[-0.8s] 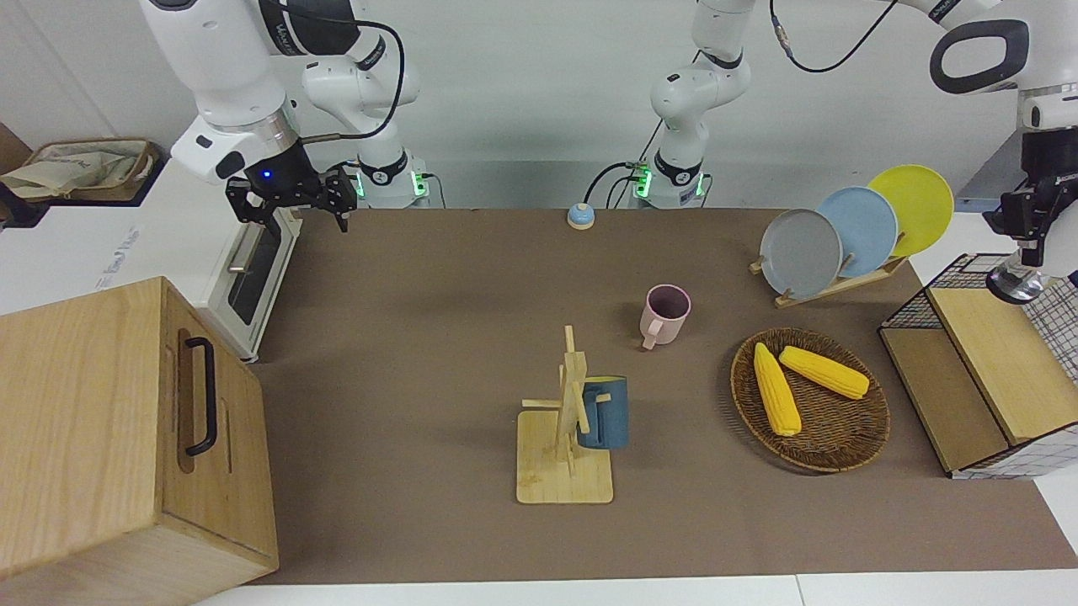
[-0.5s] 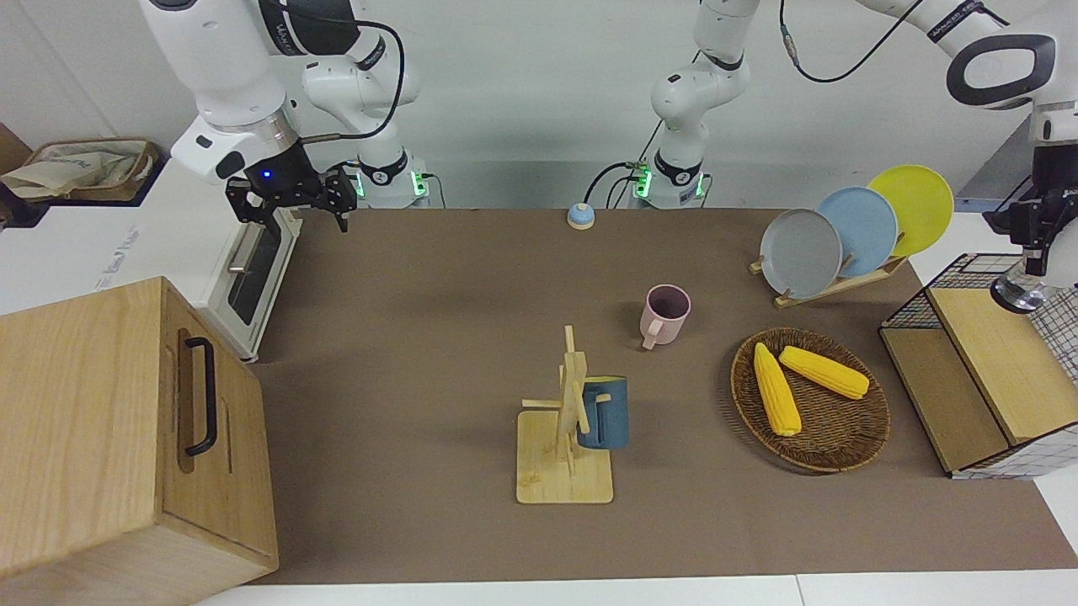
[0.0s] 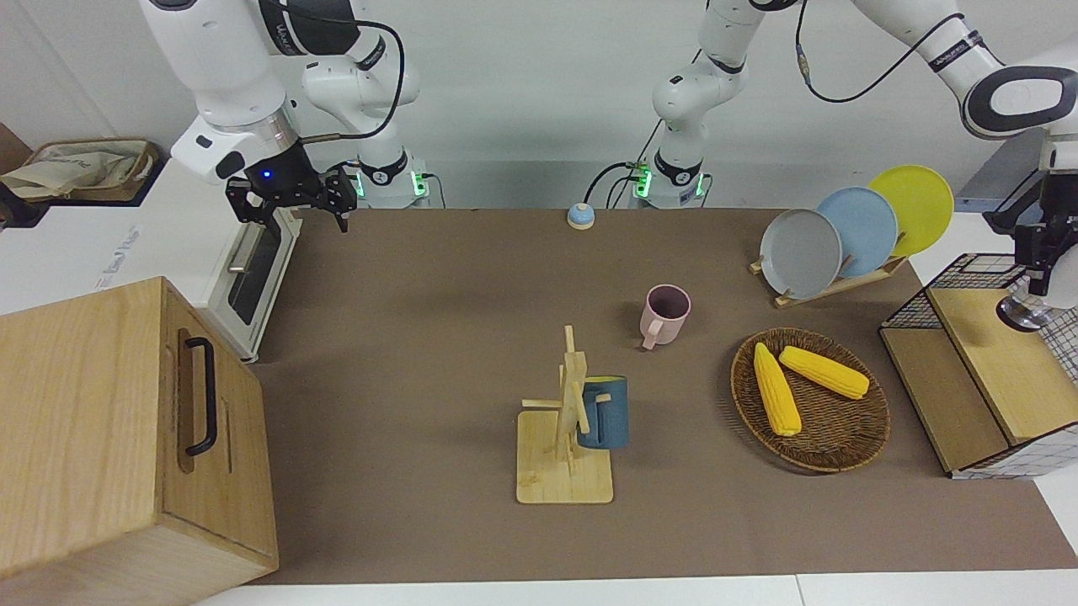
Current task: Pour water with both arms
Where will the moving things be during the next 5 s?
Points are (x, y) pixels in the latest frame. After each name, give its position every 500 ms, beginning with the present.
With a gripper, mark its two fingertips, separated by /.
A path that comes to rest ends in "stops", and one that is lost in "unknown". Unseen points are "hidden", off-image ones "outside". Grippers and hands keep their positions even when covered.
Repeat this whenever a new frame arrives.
white kettle with shiny steel lid: (1048, 291) (1046, 309) (1042, 319) stops
right gripper: (1031, 290)/(1043, 293) (1028, 308)/(1040, 313) (1025, 319)/(1035, 324) (1023, 321)/(1033, 326) (1021, 317)/(1034, 323) (1018, 305)/(1032, 313) (1016, 282)/(1048, 290) (1002, 258)/(1059, 266) (972, 240)/(1046, 248) (901, 236)/(973, 243) (823, 235)/(891, 240)

